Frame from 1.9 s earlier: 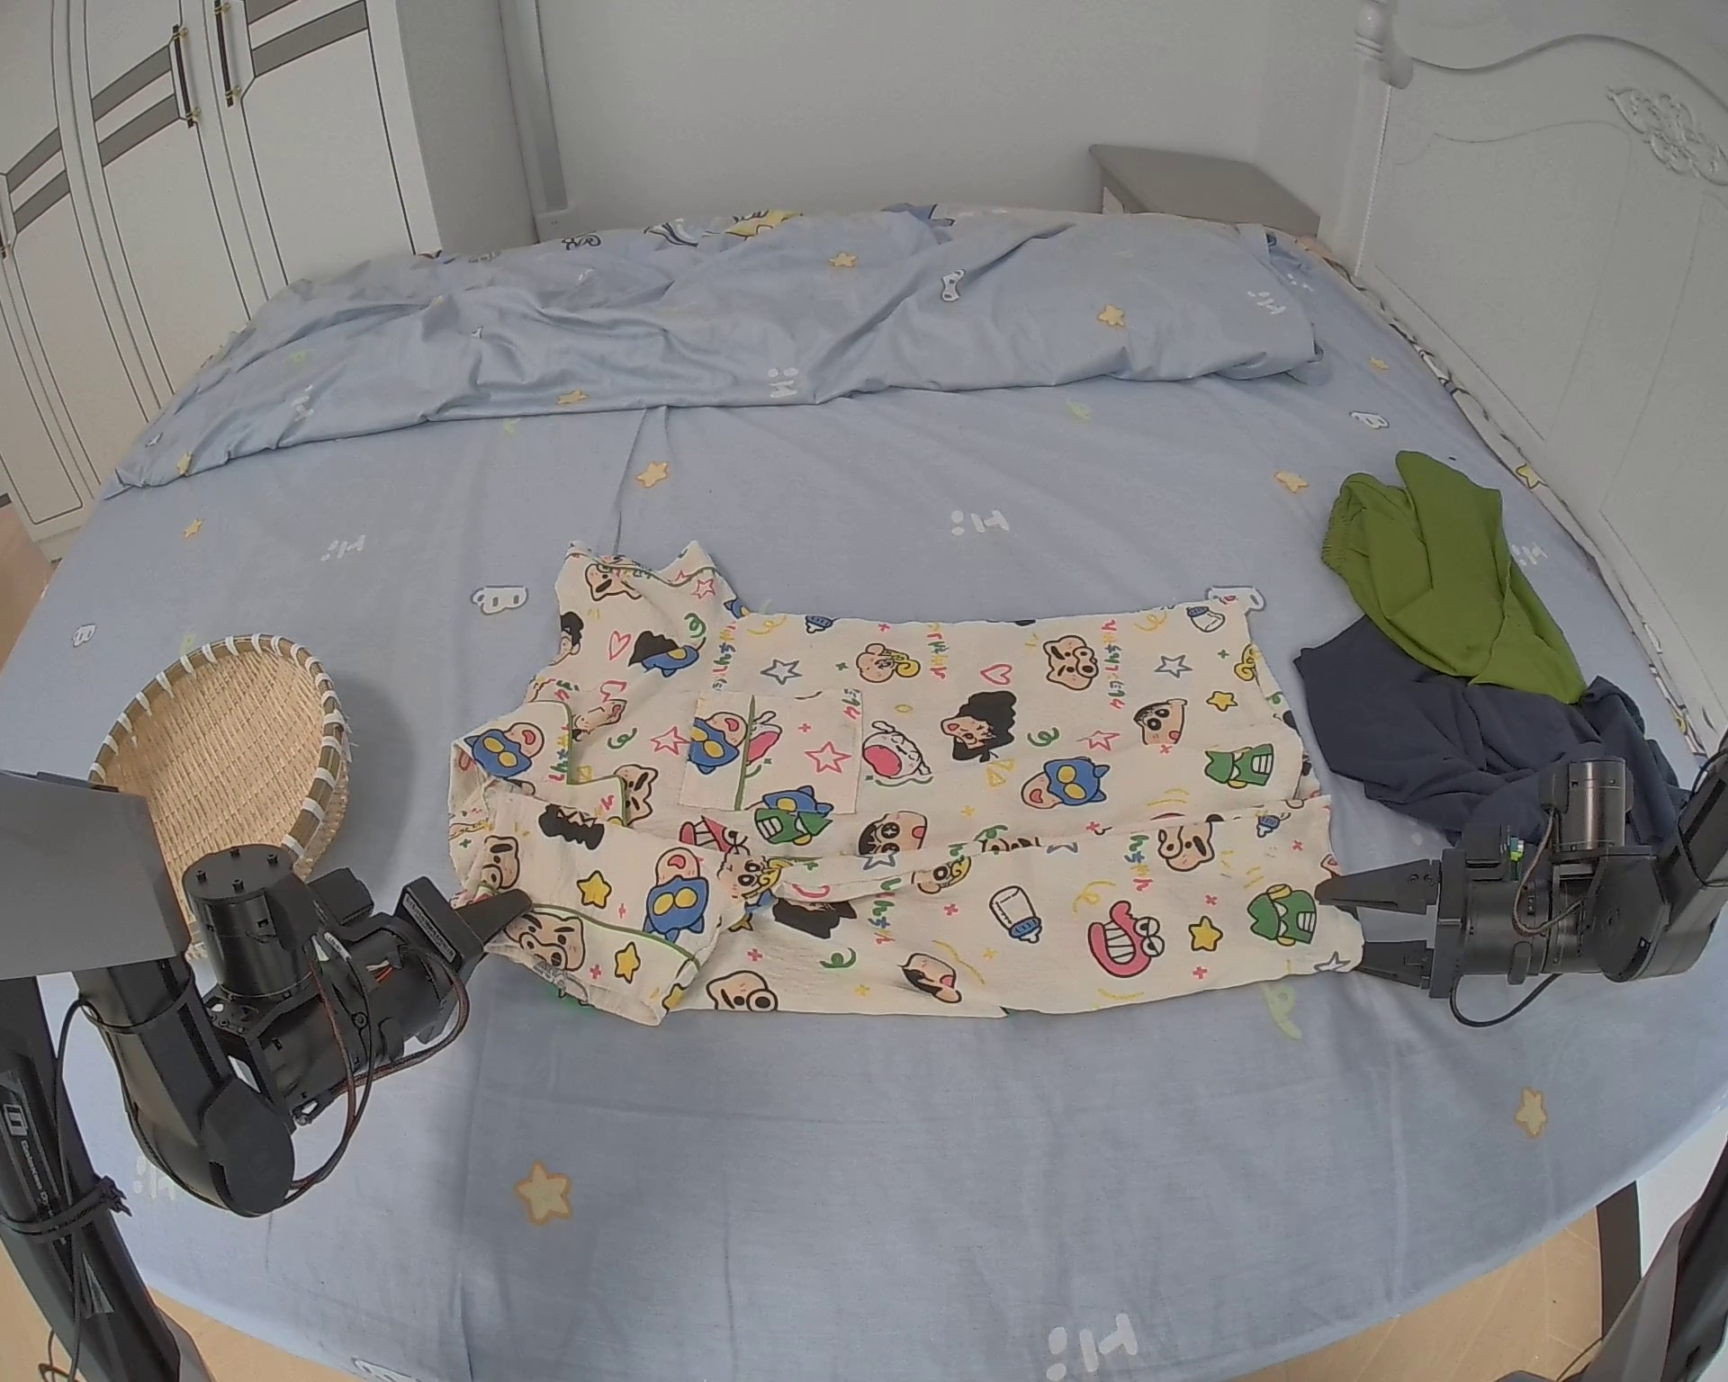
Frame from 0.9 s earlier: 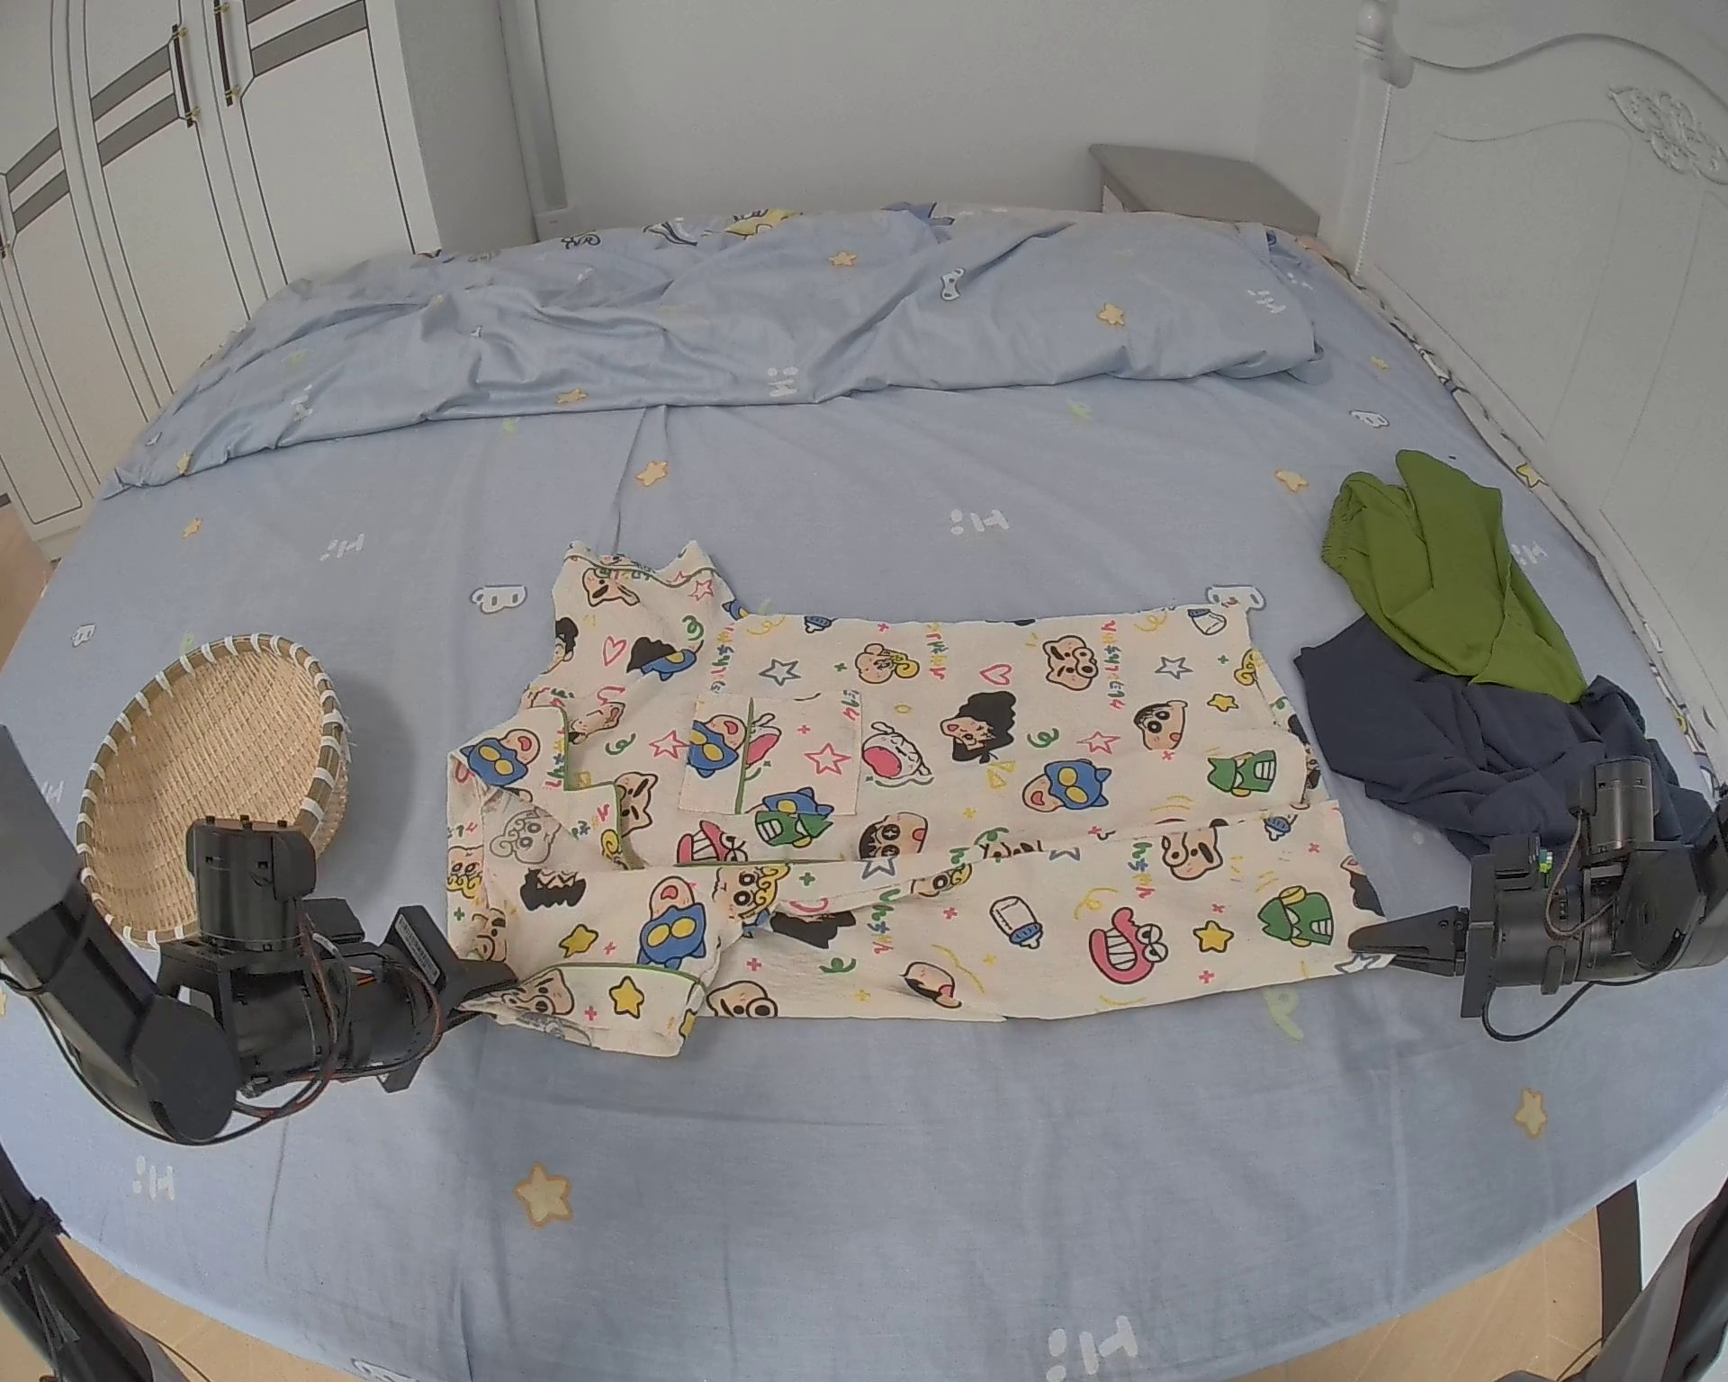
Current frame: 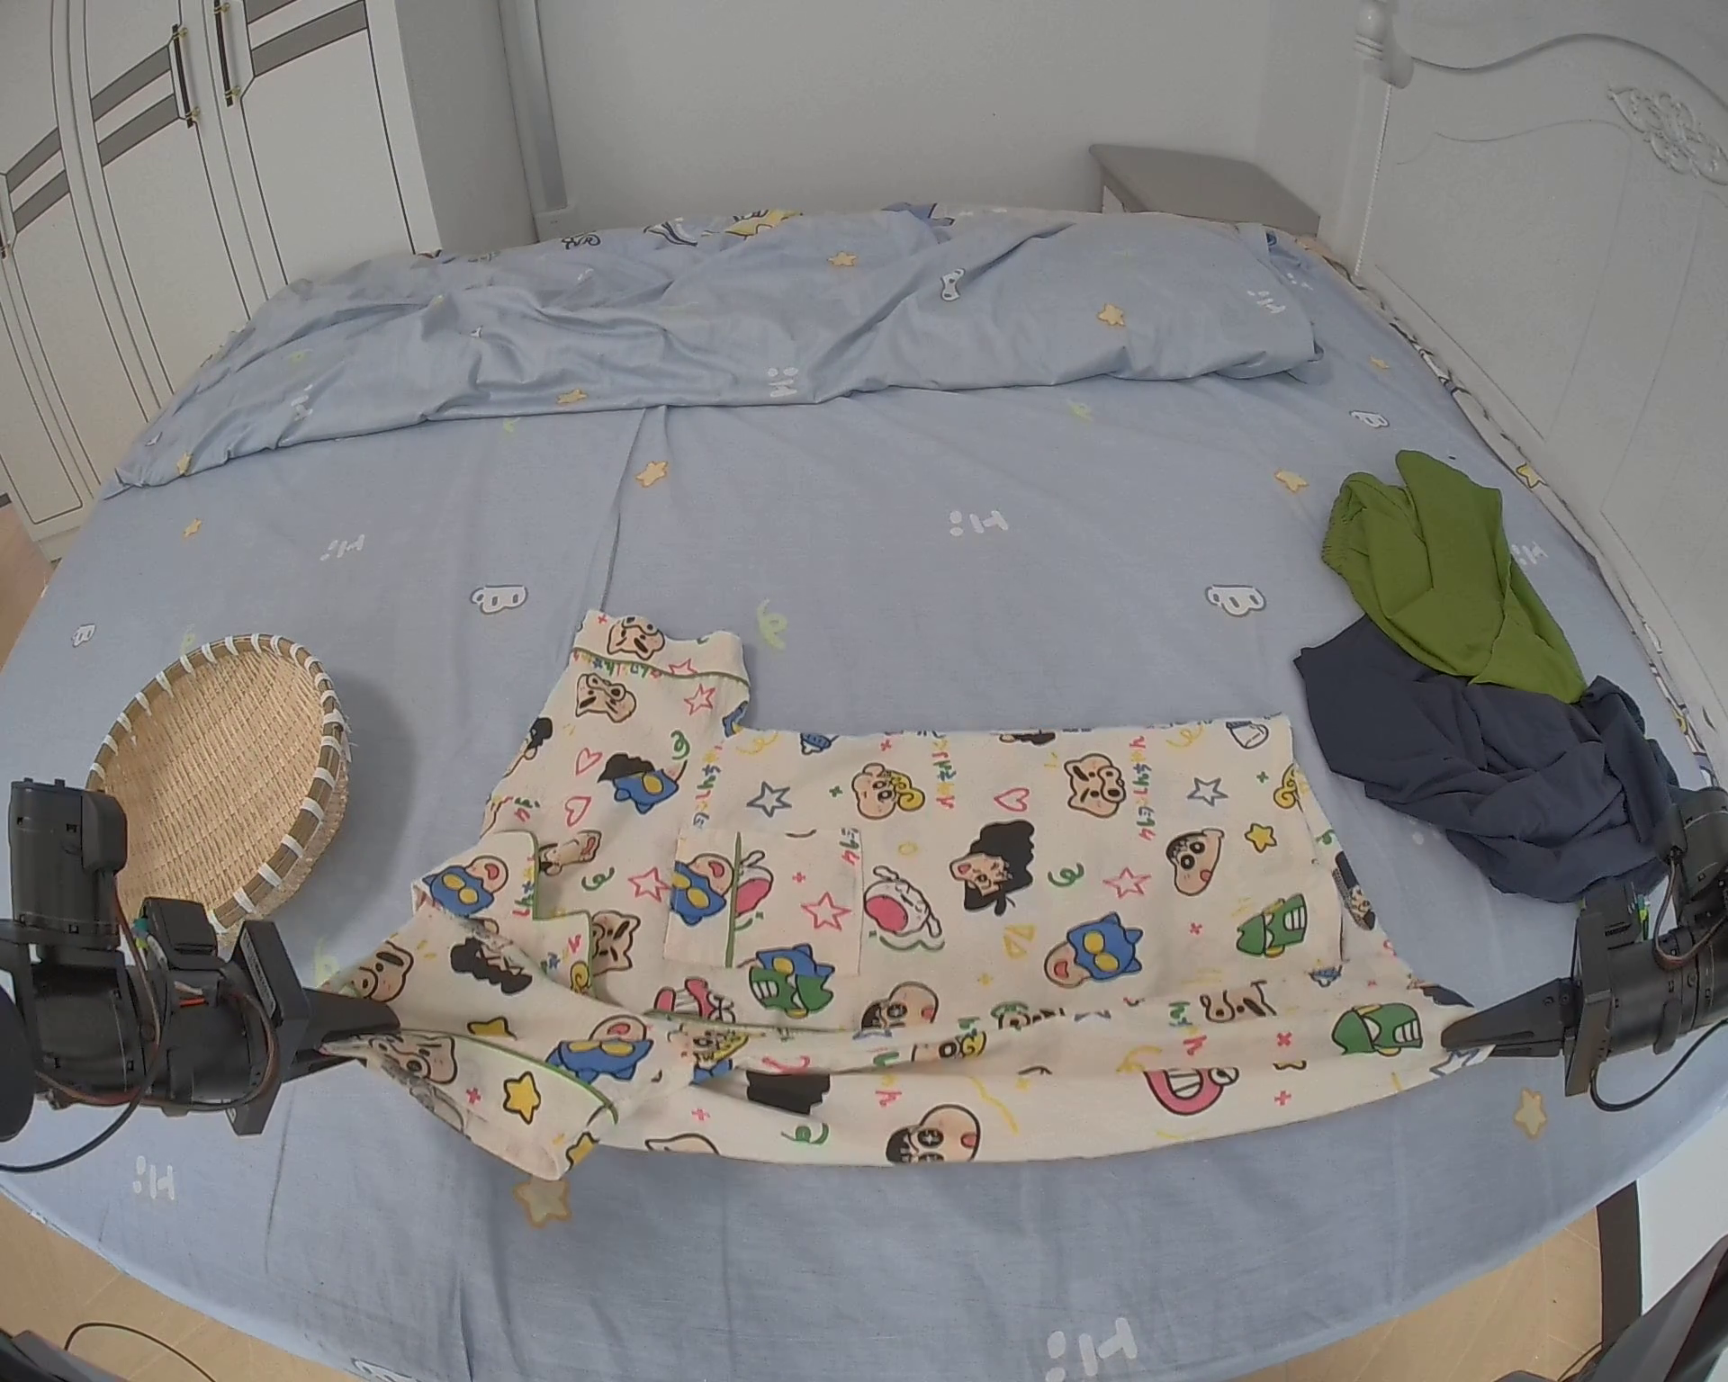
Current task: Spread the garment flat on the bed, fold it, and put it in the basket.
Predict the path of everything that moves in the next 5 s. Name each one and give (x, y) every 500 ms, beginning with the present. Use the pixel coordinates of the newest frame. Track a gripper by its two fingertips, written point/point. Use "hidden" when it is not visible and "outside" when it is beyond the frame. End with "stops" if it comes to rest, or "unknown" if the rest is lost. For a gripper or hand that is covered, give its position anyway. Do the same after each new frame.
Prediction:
cream cartoon-print pajama shirt: (877, 934) (886, 991) (891, 996) stops
robot's left gripper: (378, 1023)/(385, 1009) (397, 1133)/(405, 1123) (424, 1159)/(434, 1151) (462, 1195)/(473, 1188) (488, 1233)/(505, 1226) (428, 1252)/(520, 1207) (312, 1116)/(391, 1041) (519, 1030)/(639, 1016) (752, 1200)/(862, 1310) (804, 1262)/(905, 1357) (834, 1239)/(949, 1316)
robot's right gripper: (1439, 1040)/(1440, 1044) (1440, 1091)/(1440, 1096) (1431, 1110)/(1433, 1114) (1418, 1134)/(1420, 1138) (1417, 1137)/(1419, 1141) (1414, 1100)/(1435, 1166) (1480, 1008)/(1498, 1073) (1476, 869)/(1497, 921) (1467, 830)/(1486, 879) (1459, 846)/(1478, 891) (1459, 845)/(1478, 891)

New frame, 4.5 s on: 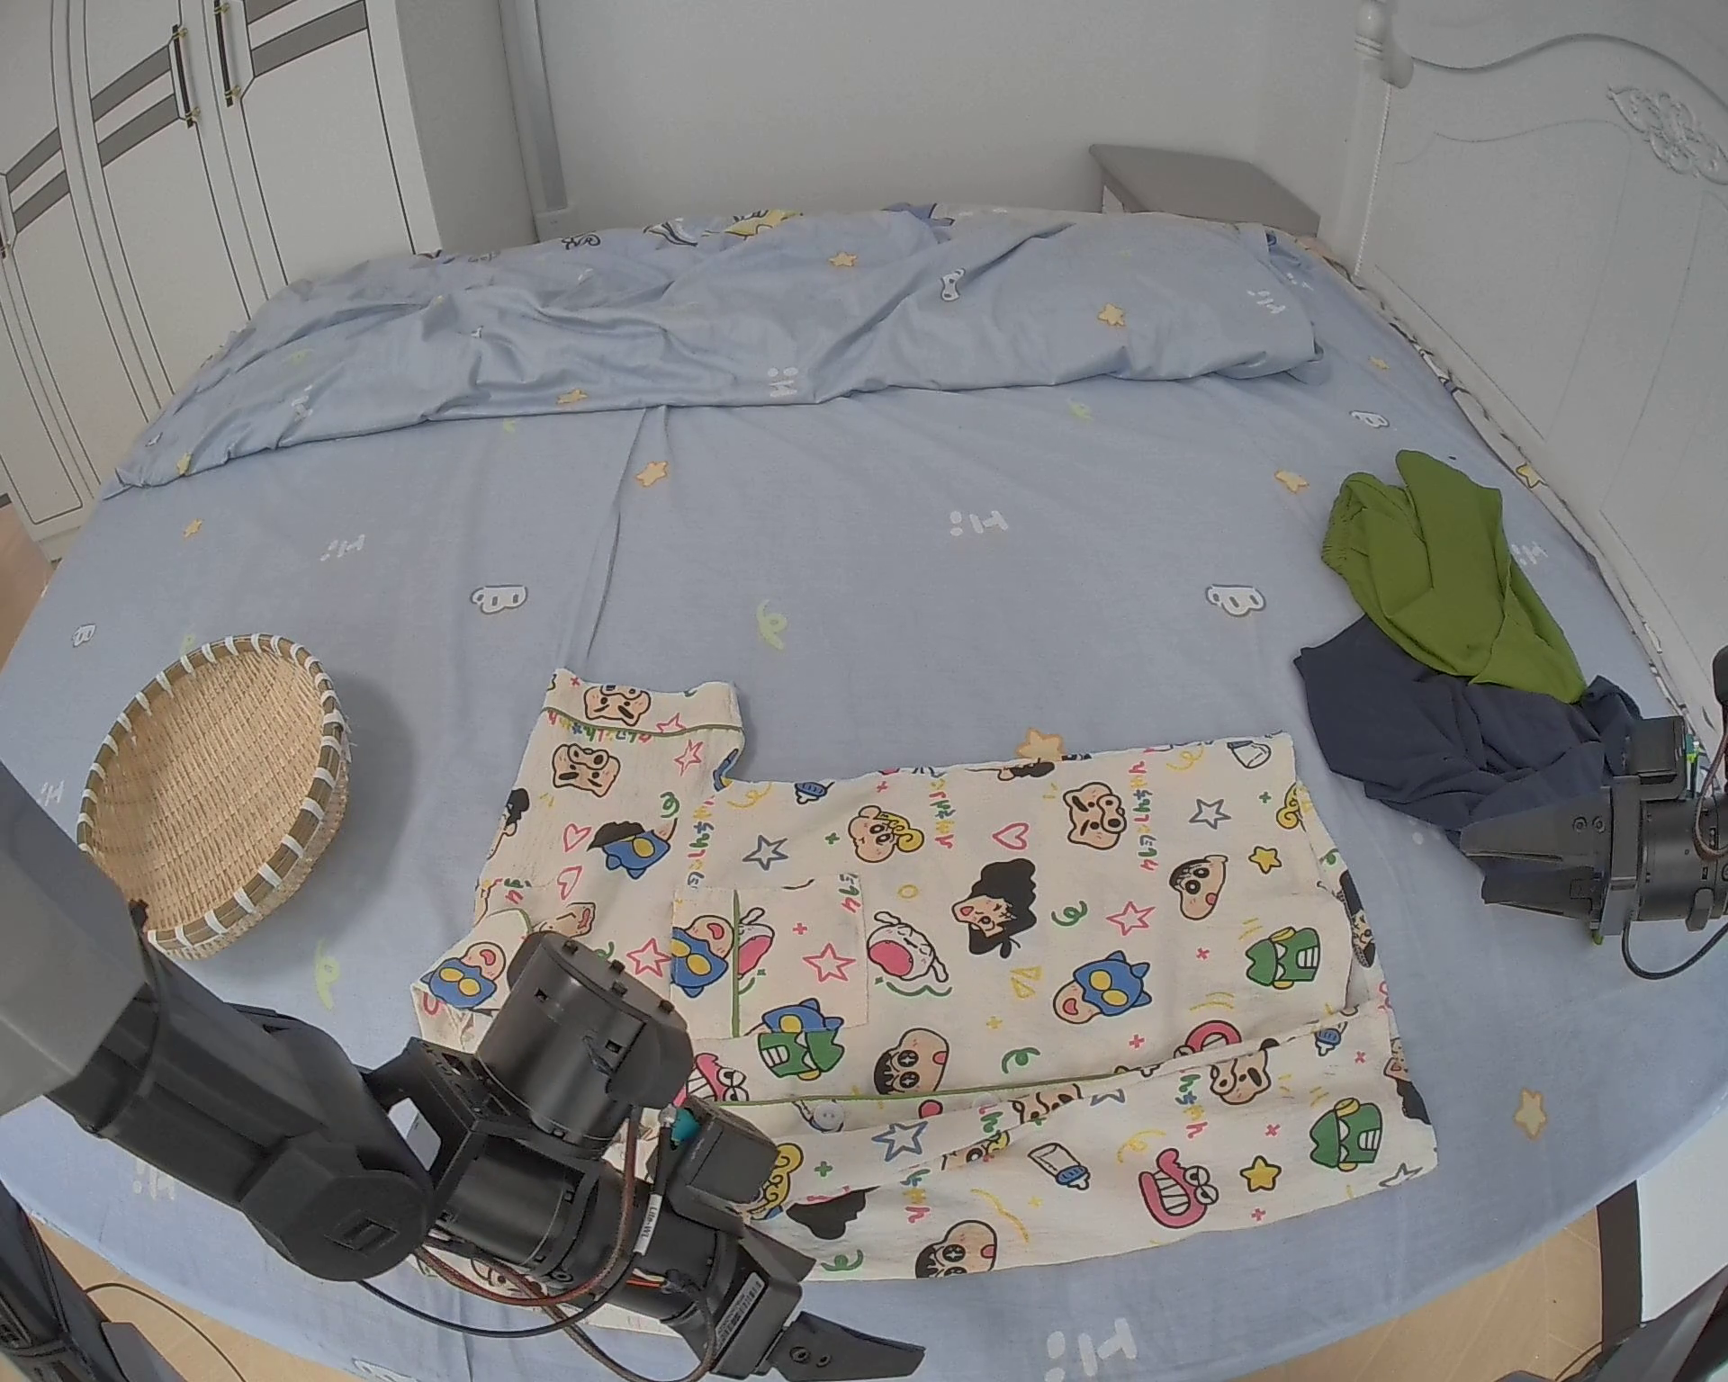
cream cartoon-print pajama shirt: (891, 1004) (891, 1004) (891, 1004) (891, 1006) (892, 1010) (893, 1015) (894, 1063) (894, 1122) stops
robot's left gripper: (804, 1262)/(905, 1357) (834, 1239)/(949, 1316) (847, 1151)/(979, 1207) (858, 1111)/(994, 1149) (813, 1051)/(960, 1092) (766, 940)/(914, 939) (757, 909)/(905, 902) (719, 877)/(857, 850) (523, 729)/(596, 677) (495, 828)/(551, 802) (482, 882)/(534, 859)
robot's right gripper: (1459, 846)/(1478, 891) (1459, 845)/(1478, 891) (1457, 848)/(1476, 893) (1456, 849)/(1475, 894) (1456, 849)/(1475, 895) (1456, 849)/(1475, 895) (1455, 848)/(1475, 895) (1440, 839)/(1474, 867) (1364, 786)/(1415, 799) (1331, 803)/(1385, 816) (1328, 806)/(1382, 819)

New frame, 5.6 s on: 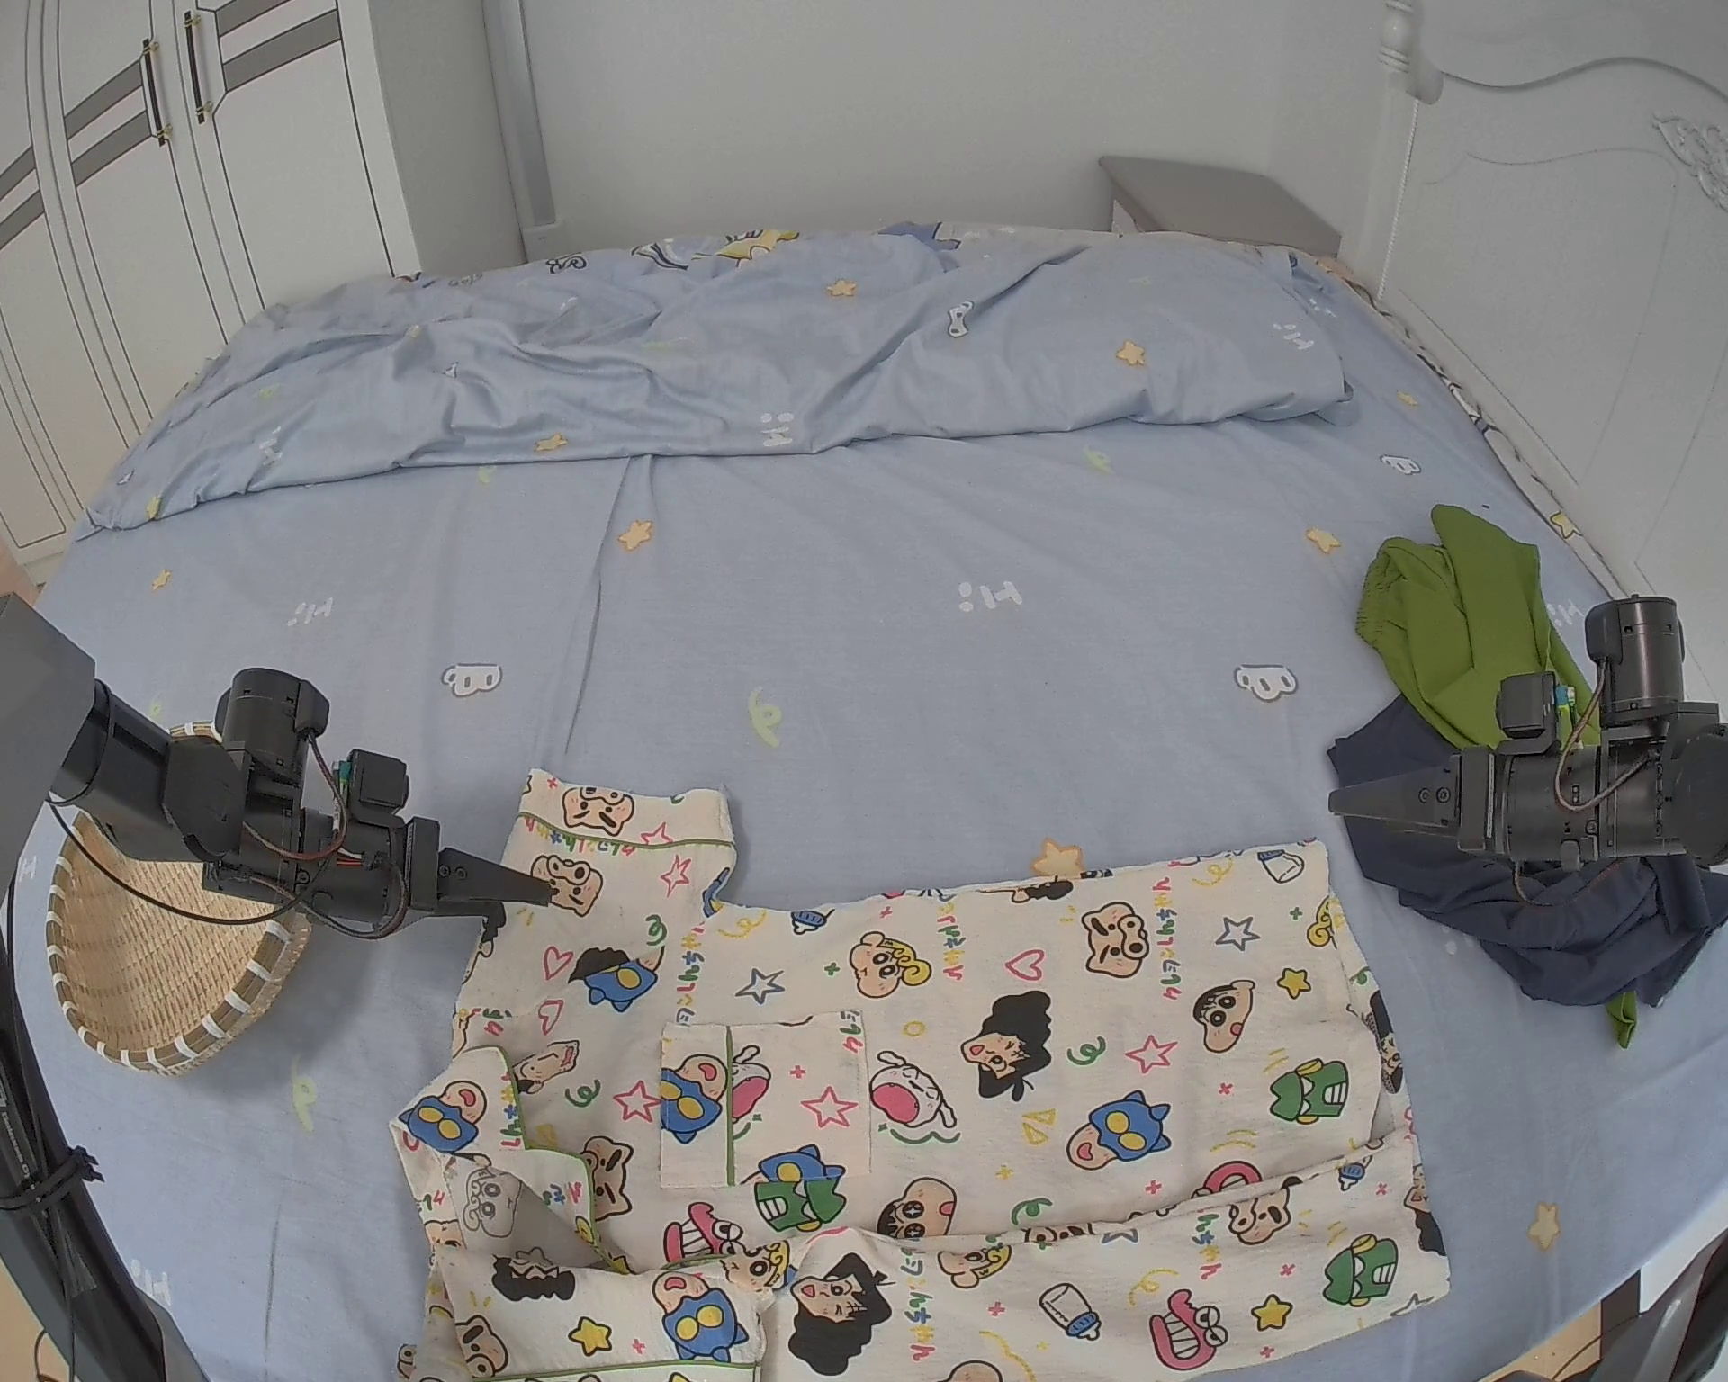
cream cartoon-print pajama shirt: (894, 1131) (894, 1131) (894, 1131) (894, 1131) (894, 1131) (894, 1131) (894, 1131) (897, 1135) (903, 1143) (906, 1164) (907, 1194)
robot's left gripper: (509, 899)/(538, 887) (515, 895)/(518, 894) (518, 892)/(520, 891) (518, 892)/(521, 891) (519, 890)/(522, 889) (520, 890)/(522, 889) (519, 888)/(521, 887) (513, 878)/(516, 876) (490, 912)/(491, 909) (465, 977)/(465, 975) (434, 1046)/(435, 1044)
robot's right gripper: (1327, 808)/(1382, 821) (1317, 813)/(1374, 827) (1283, 822)/(1341, 828) (1268, 822)/(1312, 833) (1264, 831)/(1304, 845) (1261, 847)/(1297, 858) (1283, 848)/(1285, 848) (1292, 853)/(1294, 854) (1339, 862)/(1340, 863) (1366, 927)/(1367, 928) (1389, 997)/(1390, 998)

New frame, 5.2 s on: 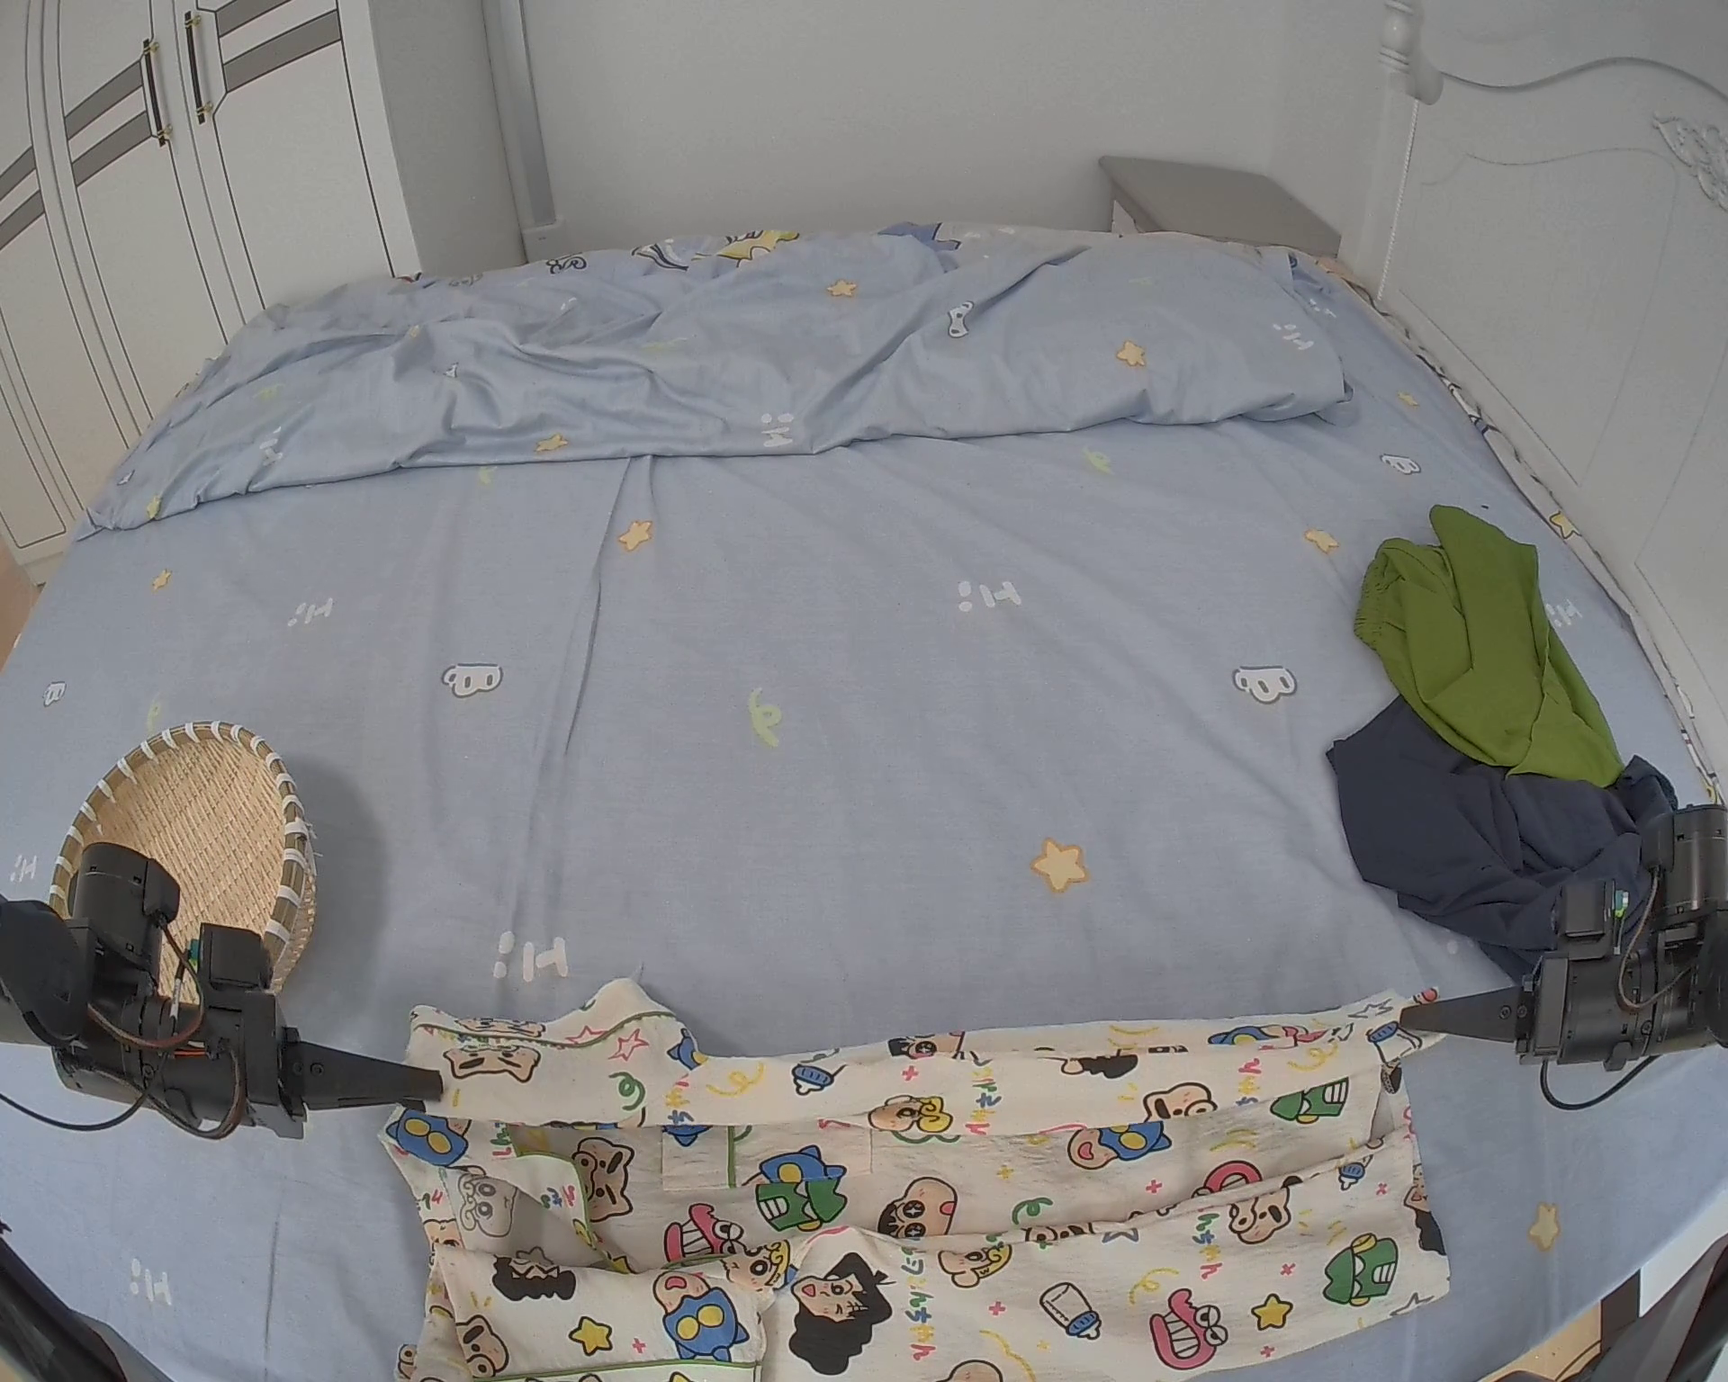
robot's left gripper: (429, 1078)/(429, 1076) (433, 1137)/(434, 1135) (455, 1167)/(456, 1166) (460, 1183)/(462, 1182) (465, 1196)/(467, 1195) (461, 1201)/(463, 1200) (470, 1244)/(473, 1244) (468, 1248)/(471, 1248) (448, 1249)/(493, 1249) (356, 1206)/(422, 1202) (320, 1028)/(376, 1015)
robot's right gripper: (1397, 1019)/(1398, 1019) (1412, 1046)/(1413, 1047) (1400, 1061)/(1401, 1062) (1384, 1089)/(1385, 1091) (1379, 1099)/(1379, 1100) (1380, 1100)/(1381, 1101) (1373, 1112)/(1374, 1114) (1382, 1104)/(1384, 1105) (1372, 1093)/(1389, 1113) (1378, 1077)/(1395, 1092) (1403, 1029)/(1421, 1043)

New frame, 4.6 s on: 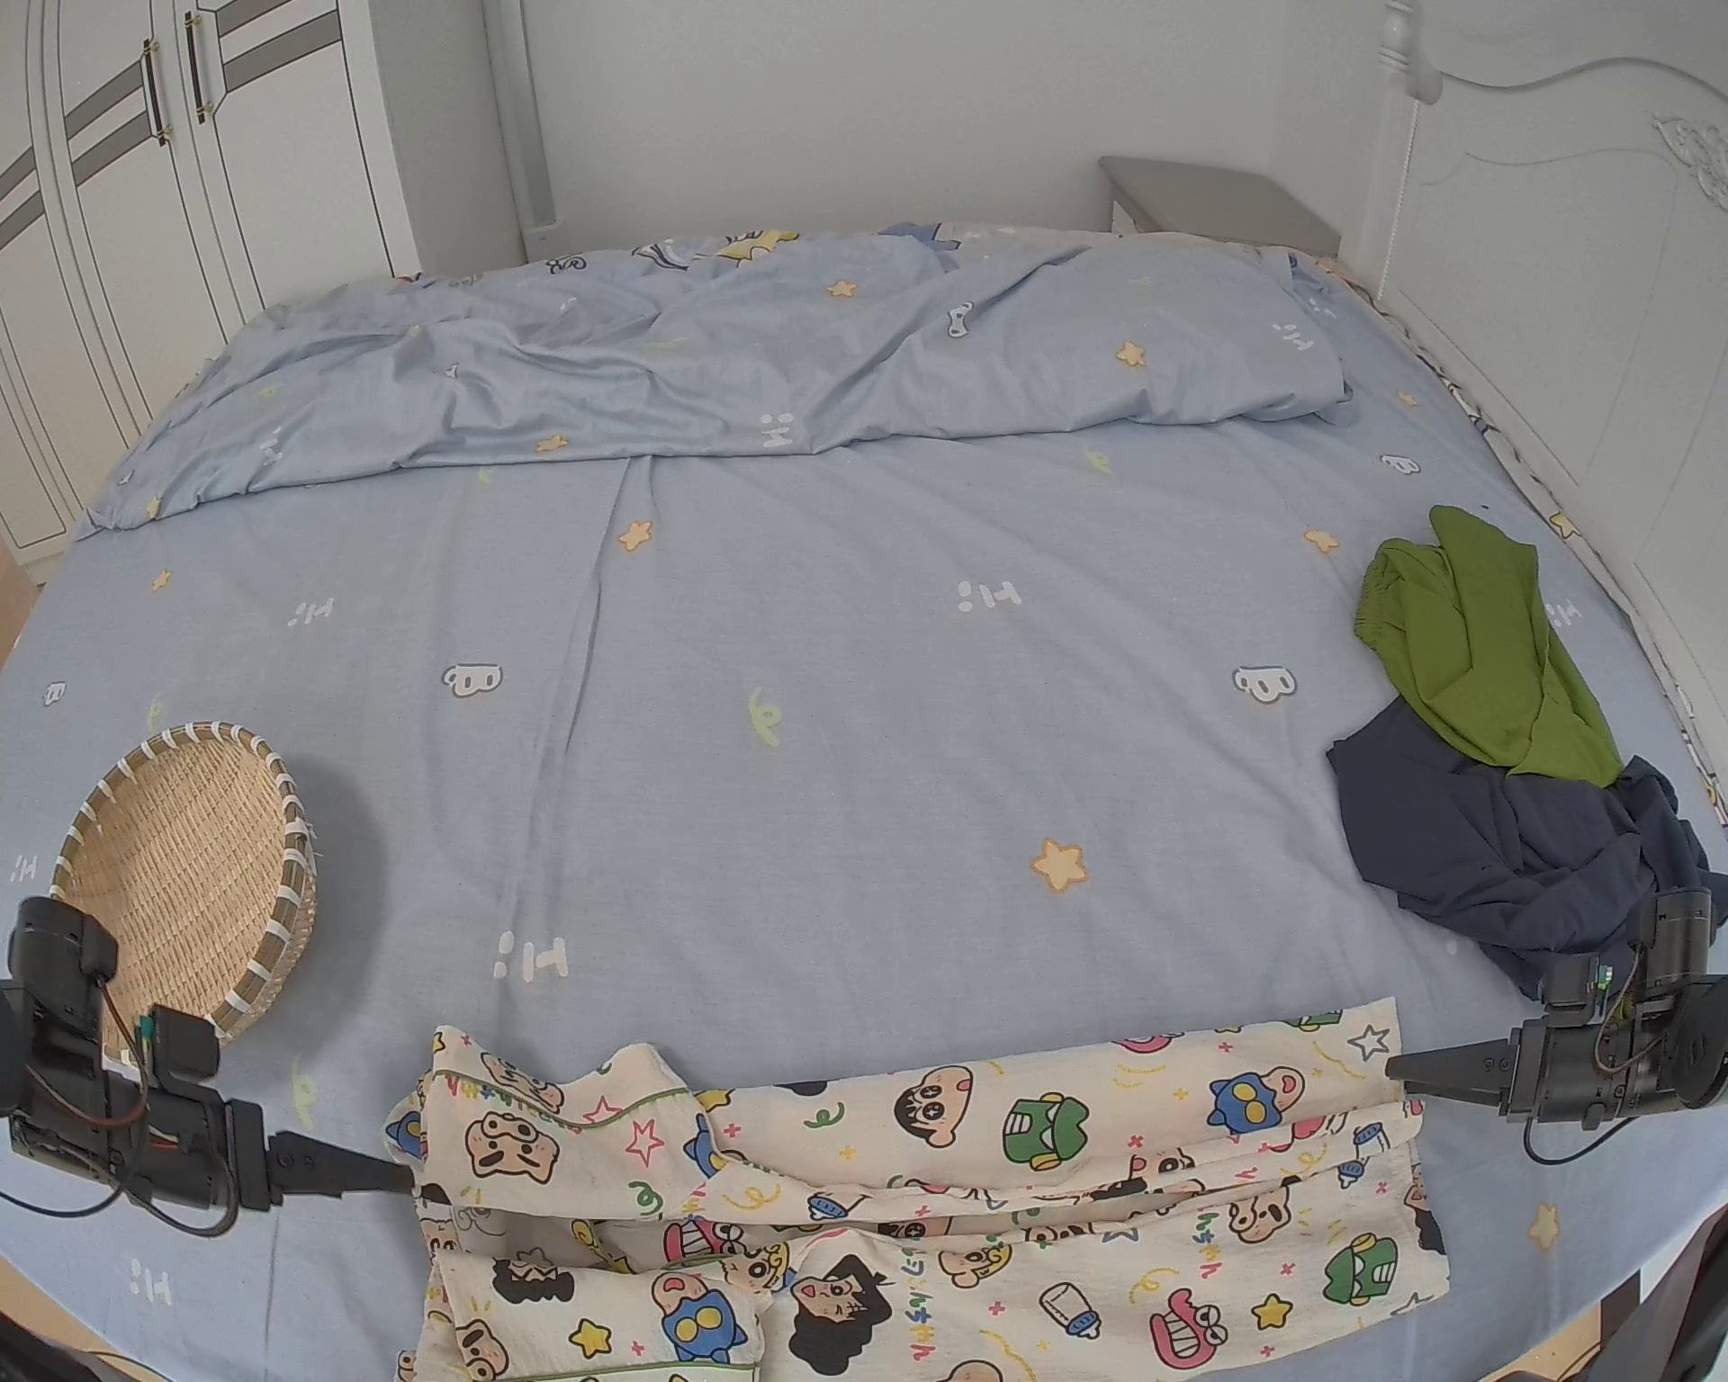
robot's left gripper: (335, 1174)/(400, 1170) (368, 1000)/(426, 1001) (672, 1053)/(754, 1106) (744, 1148)/(857, 1222) (760, 1171)/(870, 1247) (760, 1223)/(867, 1312) (763, 1232)/(864, 1328) (760, 1207)/(864, 1302) (719, 1161)/(826, 1247) (713, 1087)/(826, 1134) (700, 1051)/(812, 1091)
robot's right gripper: (1382, 1070)/(1400, 1083) (1408, 1013)/(1425, 1027) (1409, 972)/(1432, 983) (1394, 1004)/(1418, 1012) (1391, 1015)/(1416, 1021) (1387, 1024)/(1411, 1028) (1334, 1112)/(1369, 1086) (1309, 1205)/(1351, 1171) (1329, 1206)/(1373, 1185) (1372, 1203)/(1415, 1186) (1397, 1145)/(1442, 1140)

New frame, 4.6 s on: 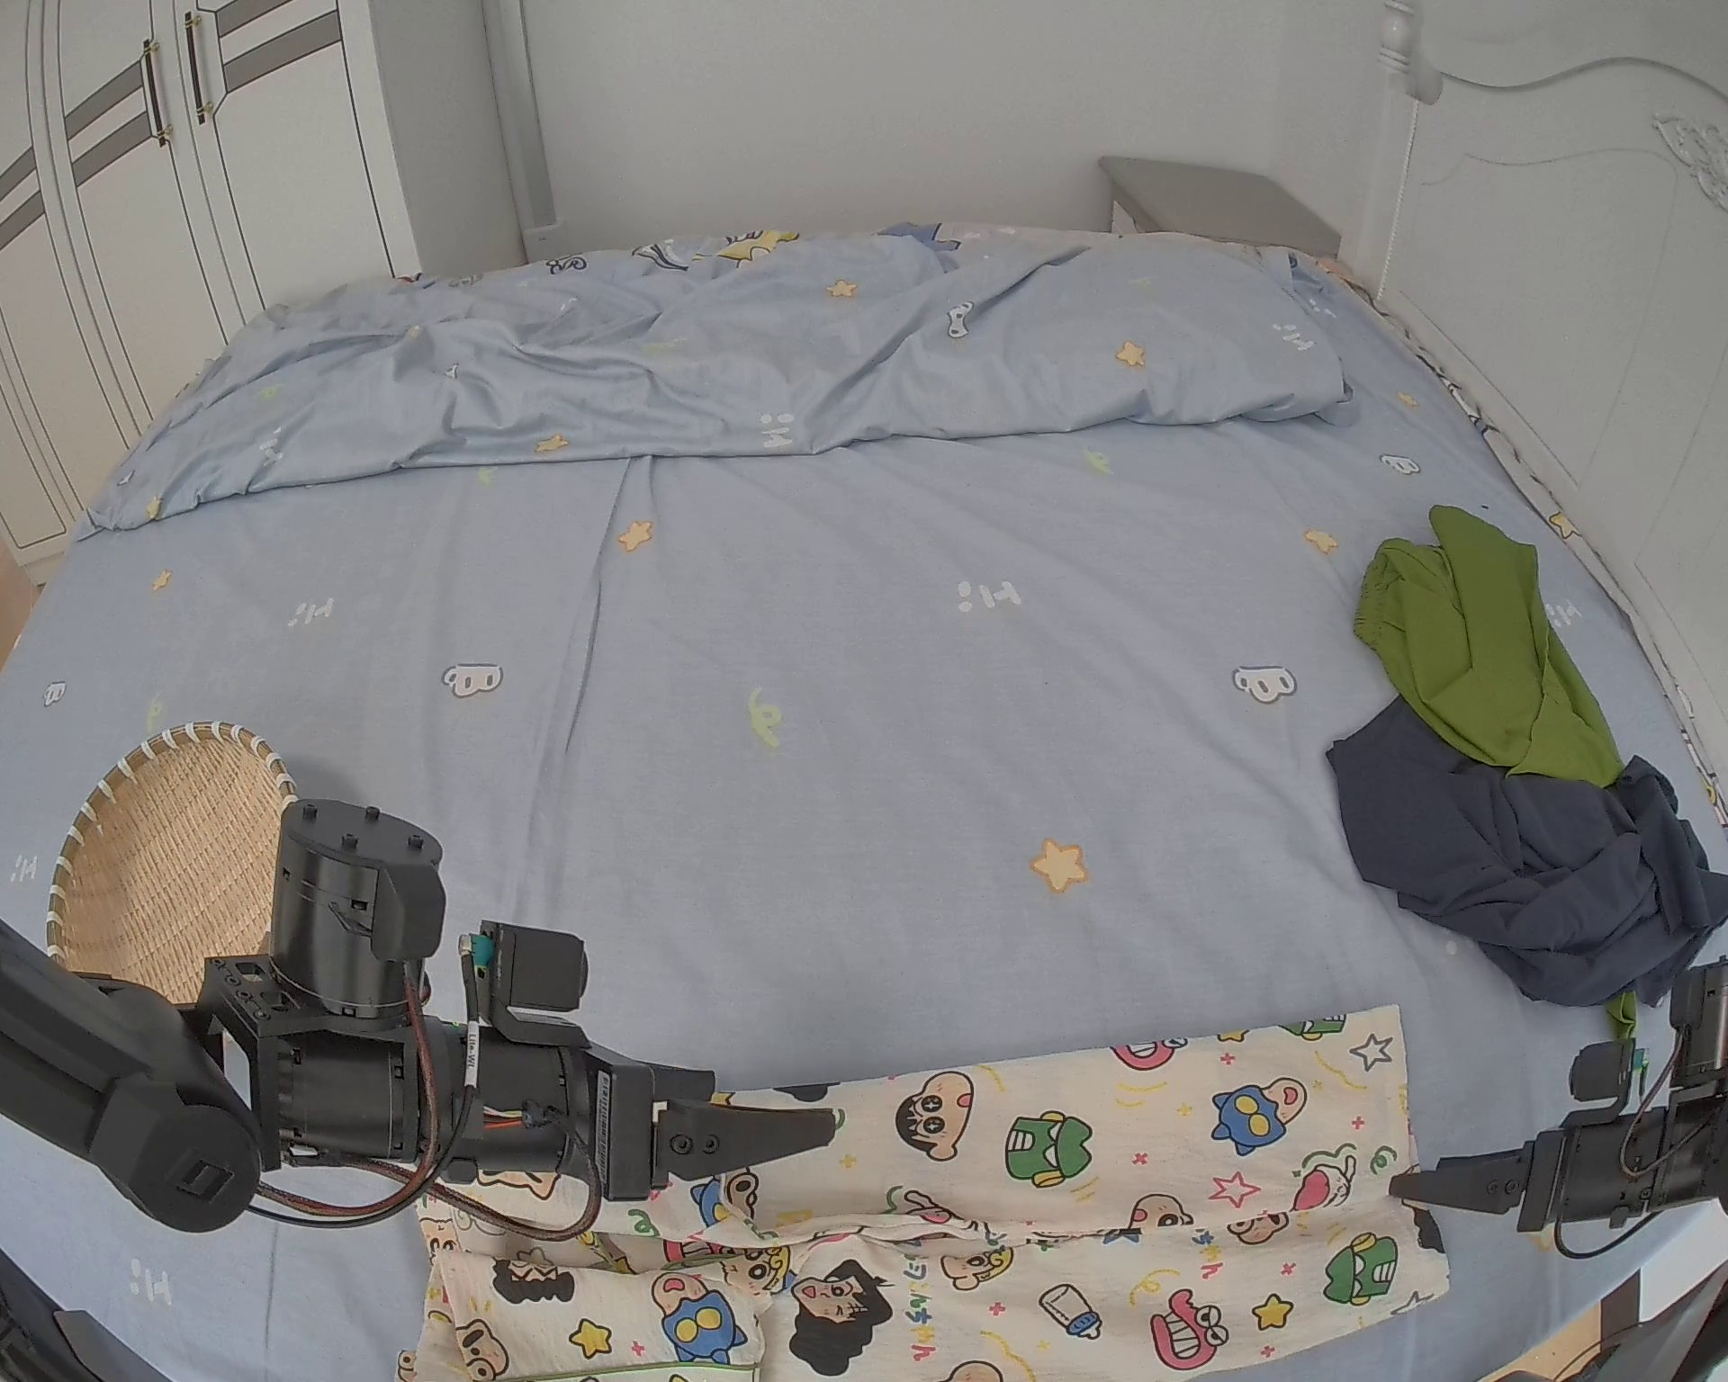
cream cartoon-print pajama shirt: (913, 1220) (913, 1220) (913, 1220) (913, 1220) (913, 1220) (913, 1220) (915, 1220) (915, 1209) (913, 1187) (919, 1182) (934, 1167)
robot's left gripper: (707, 1077)/(820, 1122) (701, 1047)/(813, 1086) (703, 1044)/(815, 1084) (703, 1044)/(815, 1085) (704, 1046)/(816, 1088) (714, 1063)/(819, 1107) (721, 1049)/(828, 1089) (729, 1027)/(837, 1043) (715, 1003)/(831, 1017) (695, 1011)/(811, 1022) (630, 985)/(742, 989)
robot's right gripper: (1384, 1190)/(1428, 1174) (1392, 1142)/(1437, 1138) (1353, 1162)/(1396, 1156) (1321, 1196)/(1354, 1188) (1310, 1182)/(1336, 1181) (1305, 1170)/(1327, 1170) (1320, 1174)/(1322, 1174) (1319, 1176)/(1321, 1177) (1320, 1171)/(1323, 1172) (1333, 1131)/(1336, 1133) (1367, 1049)/(1374, 1051)

